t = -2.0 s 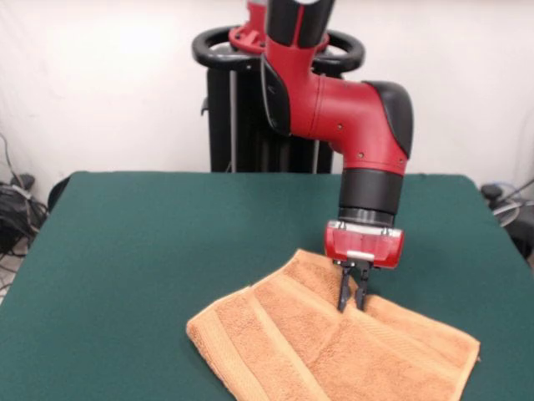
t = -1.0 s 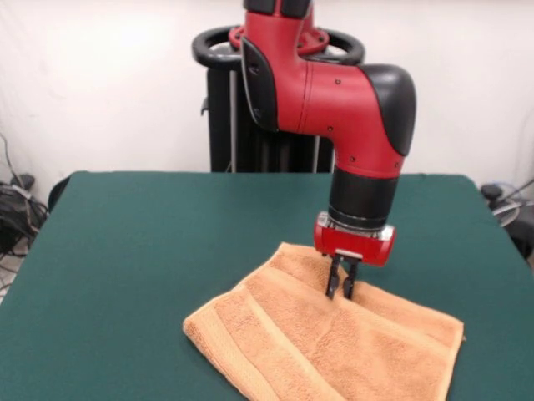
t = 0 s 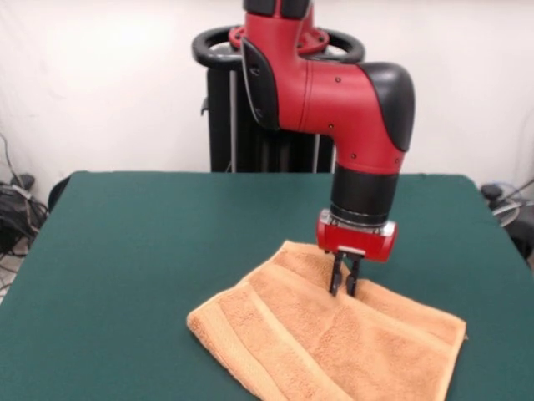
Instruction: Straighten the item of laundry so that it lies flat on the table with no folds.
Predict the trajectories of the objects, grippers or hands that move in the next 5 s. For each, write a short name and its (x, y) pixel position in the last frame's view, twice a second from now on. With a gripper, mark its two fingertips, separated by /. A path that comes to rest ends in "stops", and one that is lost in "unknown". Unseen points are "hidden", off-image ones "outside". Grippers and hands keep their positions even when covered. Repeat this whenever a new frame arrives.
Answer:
orange towel: (333, 340) (346, 325) (357, 313) (368, 303) (377, 295) (382, 283) stops
gripper: (346, 294)/(346, 294) (358, 280)/(358, 280) (369, 268)/(369, 268) (382, 261)/(382, 261) (389, 253)/(389, 253) (392, 241)/(392, 241) (395, 240)/(388, 239) (403, 239)/(379, 235) stops

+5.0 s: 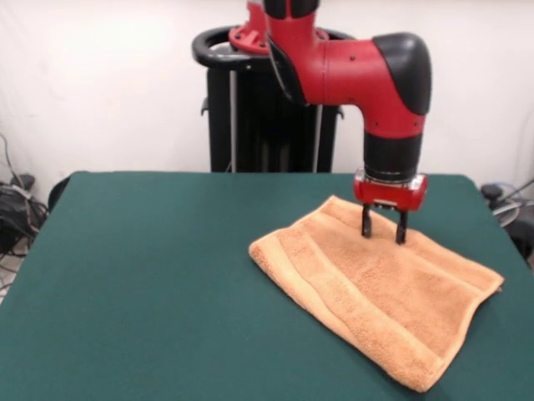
gripper: (400, 239)/(376, 235) (403, 225)/(379, 221) (406, 212)/(381, 208) (377, 236)/(353, 230) (344, 256)/(321, 248) (342, 262)/(319, 254) (342, 262)/(319, 254) (339, 264)/(316, 256) stops

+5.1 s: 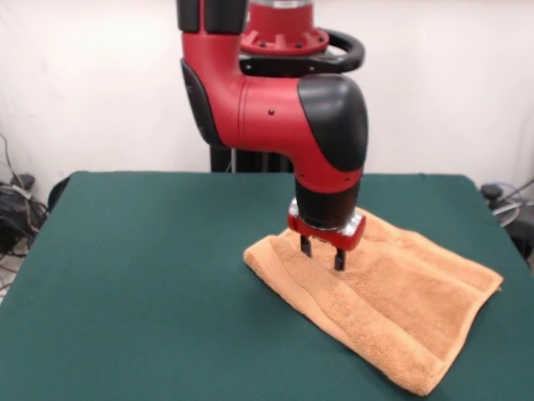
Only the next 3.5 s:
orange towel: (379, 285) (379, 285) (377, 286) (369, 294) (360, 302) stops
gripper: (338, 266)/(315, 258) (338, 266)/(315, 258) (336, 266)/(313, 258) (316, 266)/(292, 257) (298, 266)/(271, 256) (284, 295)/(257, 284) (281, 301)/(255, 291) (288, 309)/(261, 299)

